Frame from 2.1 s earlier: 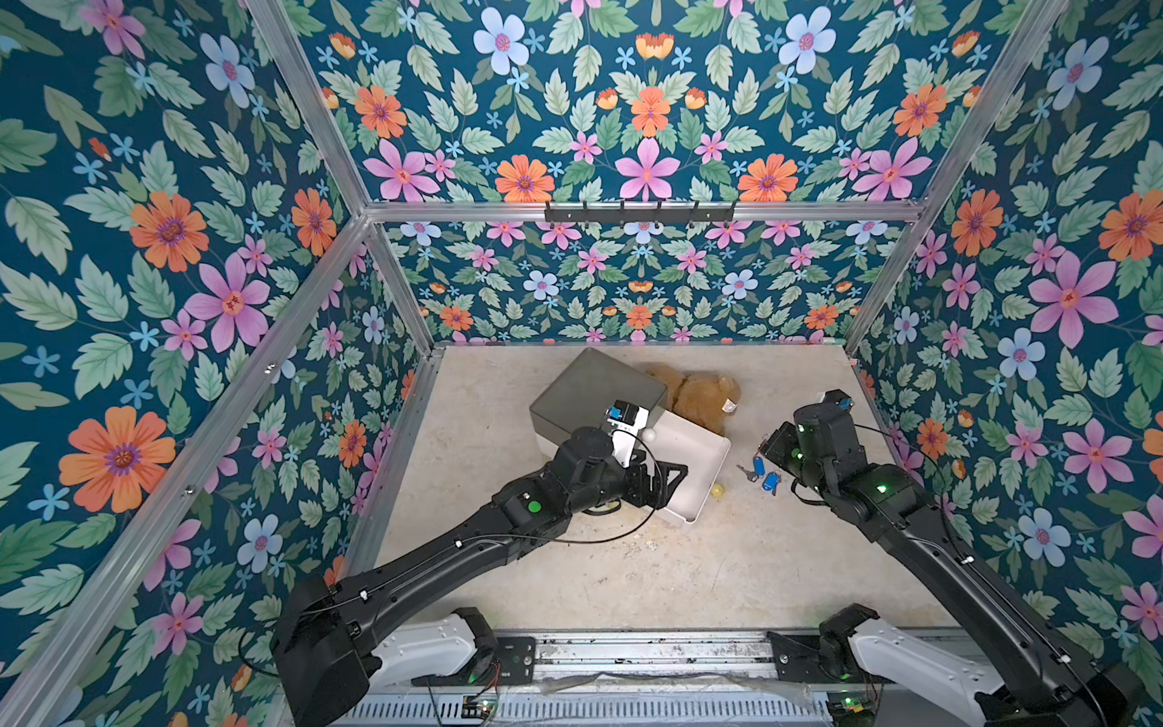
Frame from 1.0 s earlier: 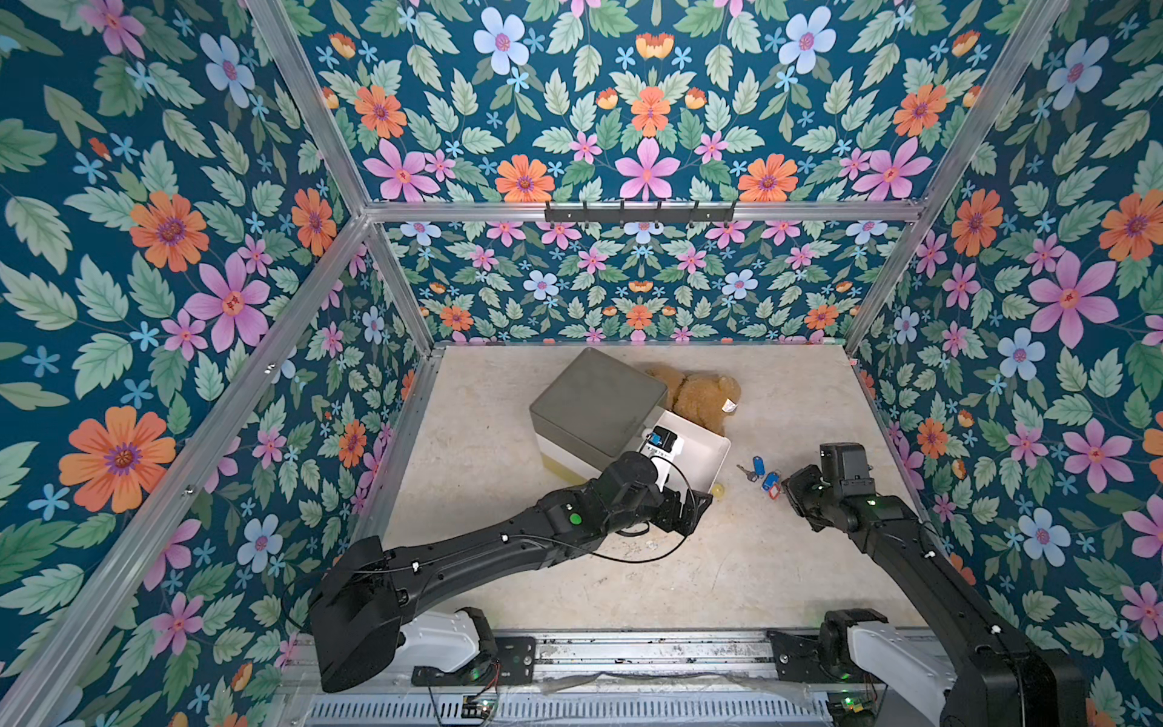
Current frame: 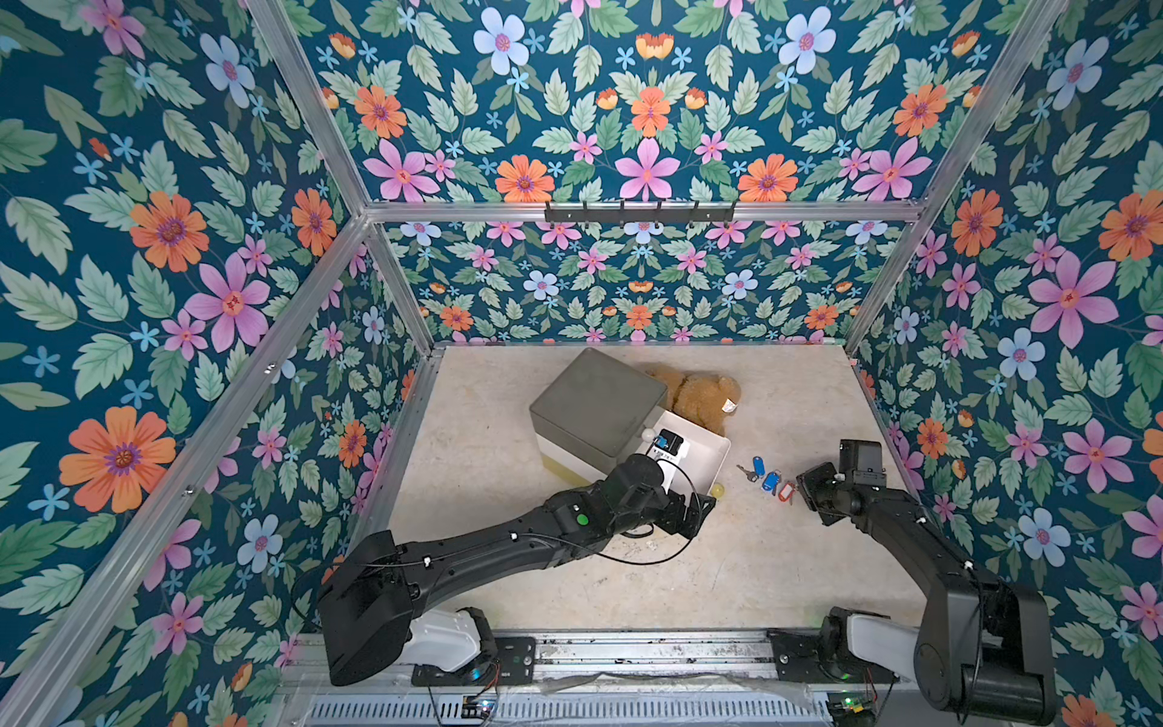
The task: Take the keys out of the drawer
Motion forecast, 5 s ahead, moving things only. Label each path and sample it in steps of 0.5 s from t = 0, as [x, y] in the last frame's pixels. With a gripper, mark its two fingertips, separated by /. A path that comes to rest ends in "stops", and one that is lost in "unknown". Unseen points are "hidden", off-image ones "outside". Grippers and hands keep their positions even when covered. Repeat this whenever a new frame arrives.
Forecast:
robot's left gripper: [672, 479]/[714, 502] [670, 478]/[712, 500] [669, 477]/[711, 499] [668, 477]/[711, 499] [662, 469]/[705, 491] [632, 457]/[678, 475] [587, 460]/[636, 469] [584, 463]/[633, 471] [575, 467]/[624, 474] [573, 465]/[622, 471] [550, 417]/[595, 414]
robot's right gripper: [800, 488]/[801, 488] [796, 484]/[796, 485] [799, 488]/[800, 489] [796, 481]/[802, 494] [796, 452]/[803, 467] [729, 422]/[740, 431] [679, 480]/[687, 482] [672, 501]/[672, 501] [665, 497]/[665, 497] [671, 464]/[672, 464] [685, 440]/[688, 441]

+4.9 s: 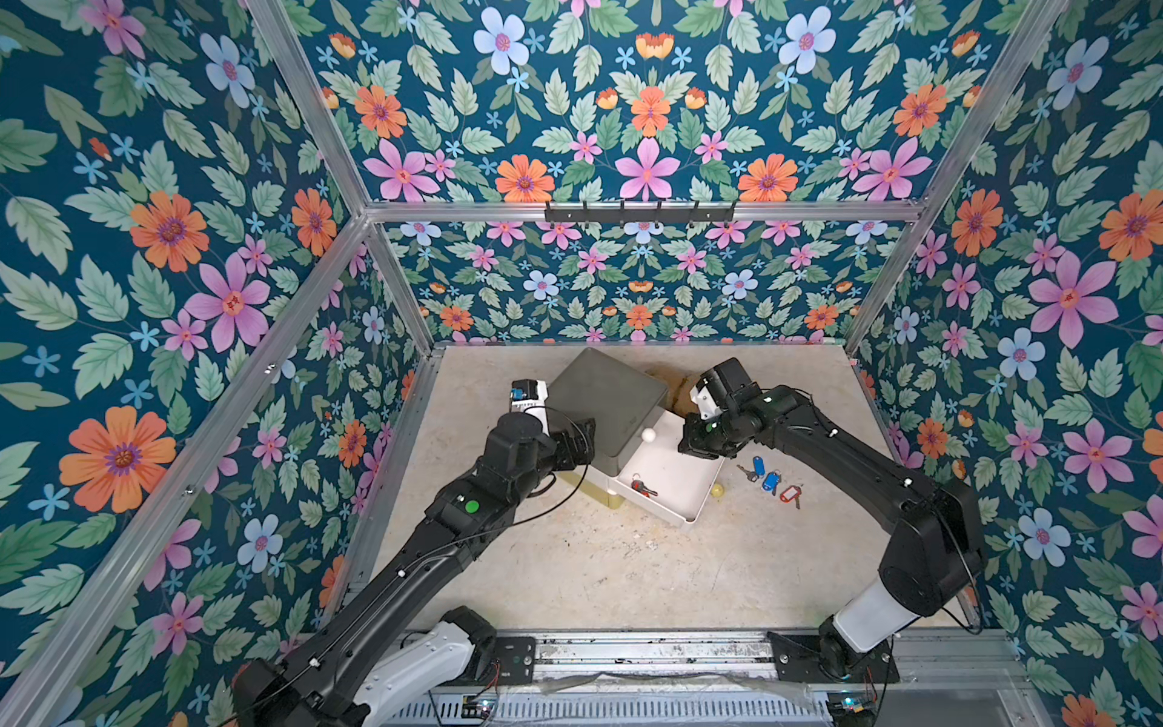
keys with red tag: [643, 489] [643, 489] [643, 489] [643, 489] [643, 489] [643, 489] [643, 488] [646, 486] [659, 474] [681, 438] [715, 417]
robot's left gripper: [549, 427]/[595, 423] [547, 399]/[591, 400] [541, 380]/[586, 376] [541, 380]/[586, 379] [542, 384]/[588, 385] [541, 386]/[587, 387] [534, 392]/[581, 394] [525, 403]/[572, 404] [524, 407]/[570, 407] [534, 404]/[579, 405] [544, 423]/[585, 421]
robot's right gripper: [679, 448]/[682, 449] [700, 418]/[705, 420] [693, 418]/[701, 422] [656, 473]/[663, 476] [644, 469]/[653, 474] [640, 473]/[648, 478] [635, 474]/[643, 479] [637, 476]/[638, 477] [671, 458]/[671, 459] [682, 425]/[683, 425] [715, 393]/[715, 393]

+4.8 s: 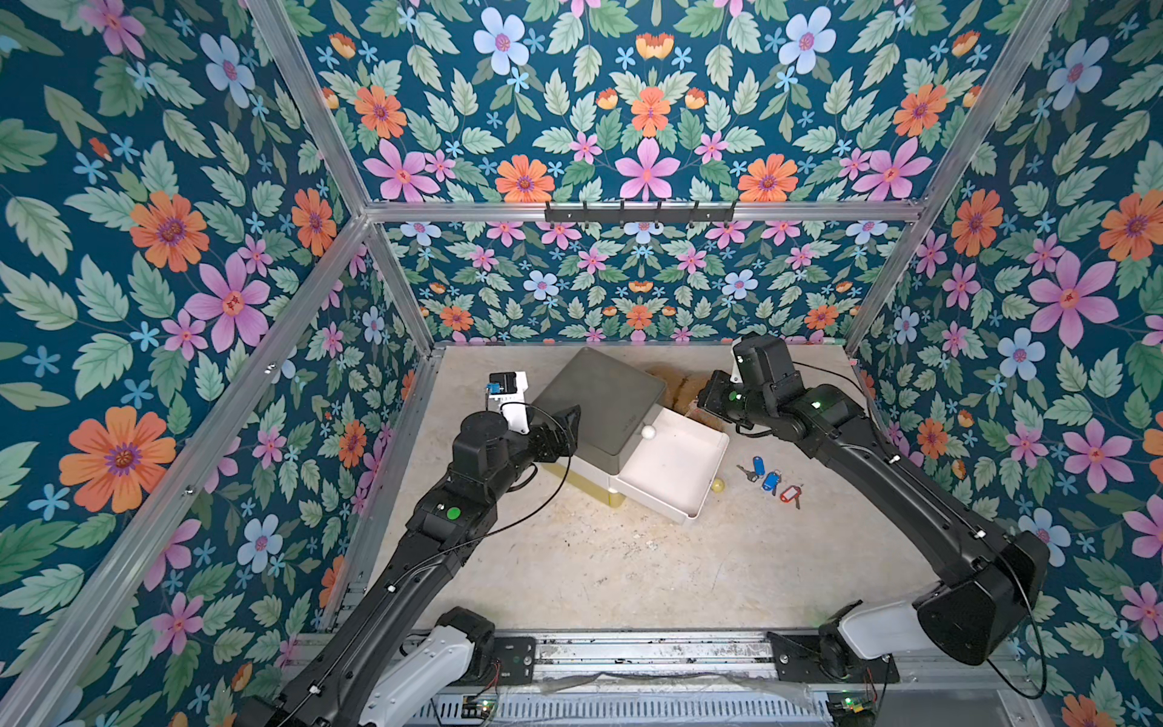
keys with red tag: [694, 405] [747, 435] [773, 471] [779, 506] [774, 516] [785, 514] stops
robot's left gripper: [535, 410]/[579, 409] [565, 463]/[600, 456] [605, 494]/[643, 494] [607, 500]/[647, 501] [598, 498]/[637, 499] [598, 496]/[638, 498] [599, 496]/[639, 498] [597, 497]/[637, 499] [596, 497]/[636, 499] [596, 497]/[636, 499] [600, 486]/[640, 489]
robot's right gripper: [700, 395]/[701, 395] [750, 413]/[751, 413] [789, 481]/[789, 481] [785, 502]/[785, 502] [783, 514]/[783, 514] [799, 511]/[799, 512] [806, 512]/[807, 512] [809, 513]/[809, 513] [807, 509]/[811, 516] [799, 498]/[812, 520] [783, 470]/[794, 493]

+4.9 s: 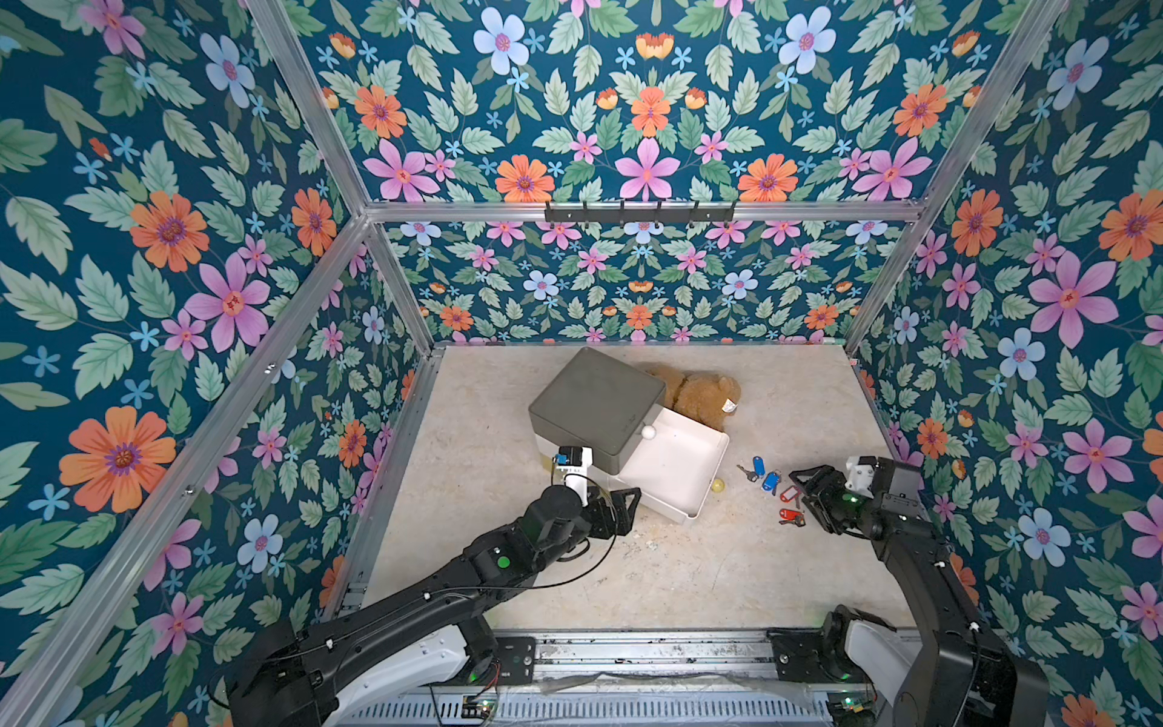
white drawer with yellow knob: [669, 462] [669, 462] [669, 462] [669, 462] [665, 460] [649, 451] [630, 442] [611, 434] [596, 427] stops
robot's left gripper: [599, 490]/[639, 492] [604, 462]/[647, 466] [577, 414]/[623, 409] [583, 404]/[626, 398] [586, 413]/[627, 406] [587, 412]/[628, 406] [583, 416]/[625, 409] [580, 419]/[622, 412] [574, 422]/[615, 416] [561, 430]/[602, 424] [551, 442]/[592, 434]
robot's right gripper: [790, 474]/[801, 497] [767, 457]/[777, 477] [756, 465]/[764, 482] [741, 471]/[744, 478] [719, 464]/[722, 469] [699, 456]/[700, 458] [673, 439]/[674, 441] [653, 433]/[655, 436] [654, 426]/[660, 435] [666, 440]/[673, 450] [656, 442]/[662, 451]

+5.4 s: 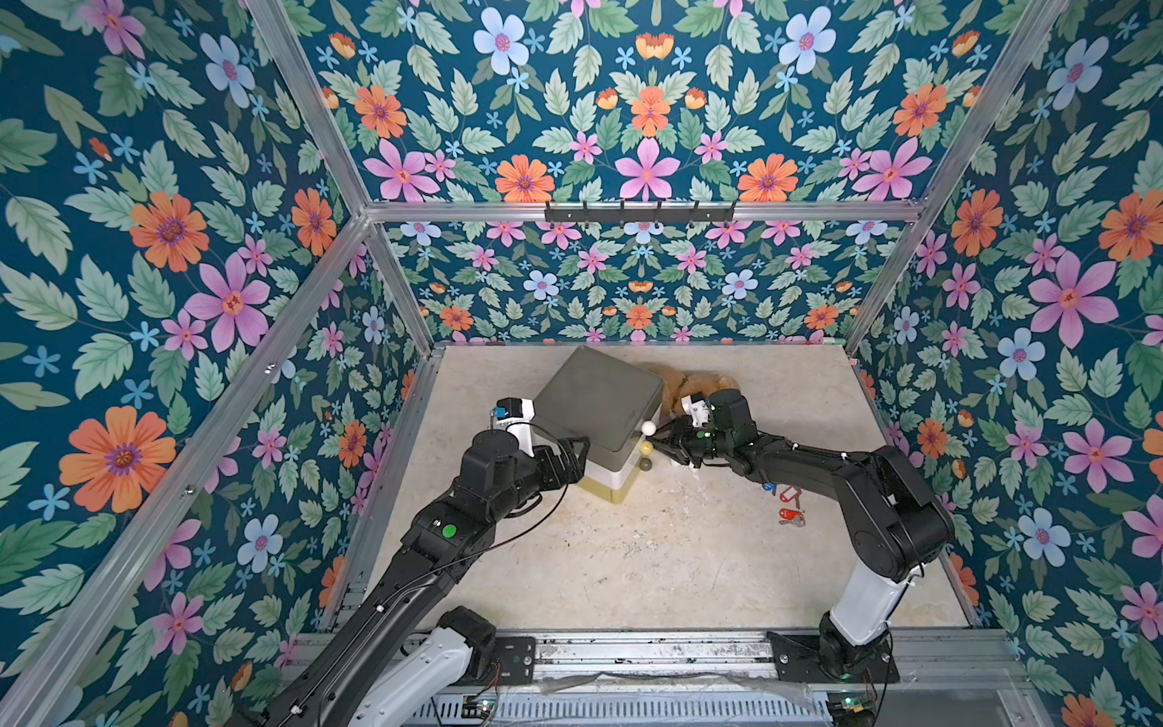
yellow drawer with grey knob: [596, 445] [591, 451] [587, 456] [587, 456] [587, 456] [587, 456] [587, 456] [587, 456] [587, 456] [604, 468] [625, 484]
robot's left gripper: [548, 449]/[589, 441] [544, 453]/[585, 445] [540, 458]/[581, 451] [539, 489]/[577, 479] [540, 491]/[577, 480] [539, 492]/[577, 480] [538, 490]/[576, 479] stops
robot's right gripper: [647, 437]/[652, 444] [639, 447]/[644, 452] [641, 458]/[649, 468] [641, 489]/[650, 500] [628, 480]/[636, 490] [630, 486]/[633, 490] [637, 487]/[641, 493] [631, 478]/[637, 488] [629, 478]/[634, 485] [636, 483]/[640, 491] [659, 509]/[663, 516]

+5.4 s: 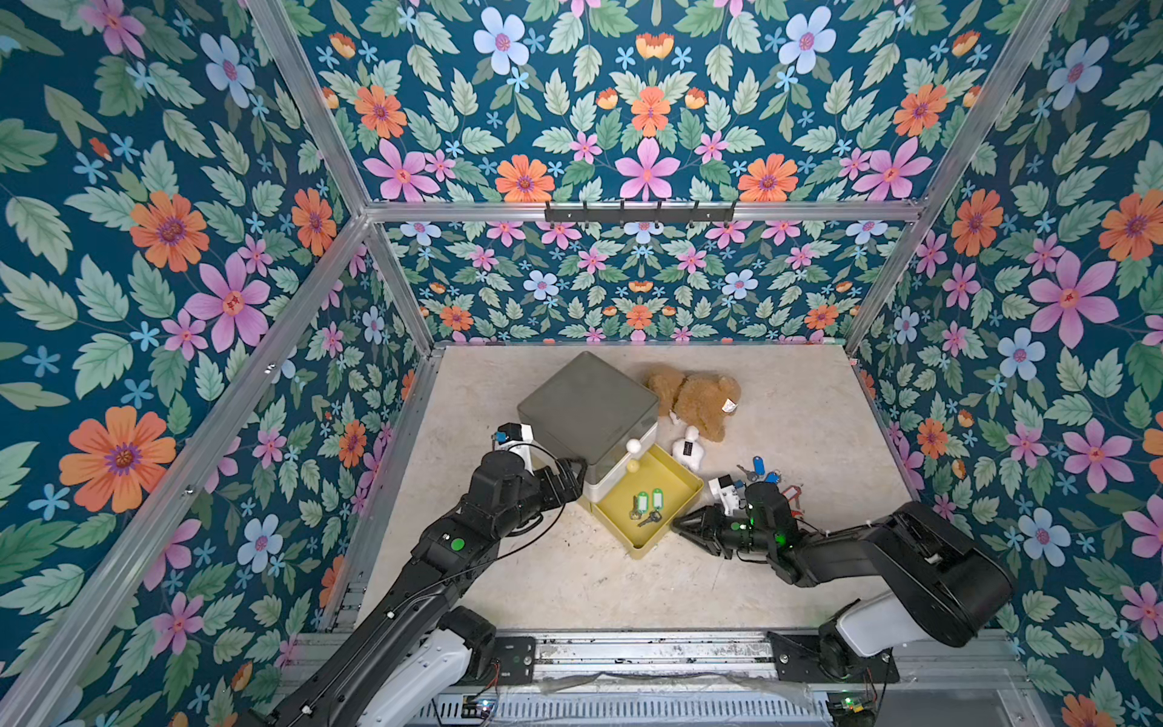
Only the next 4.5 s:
robot's right gripper: [674, 525]/[679, 531] [684, 532]/[691, 539] [687, 496]/[700, 502] [657, 508]/[673, 512] [651, 500]/[666, 504] [653, 501]/[667, 503] [644, 487]/[658, 490] [647, 476]/[662, 478] [654, 490]/[668, 492] [655, 495]/[665, 496]

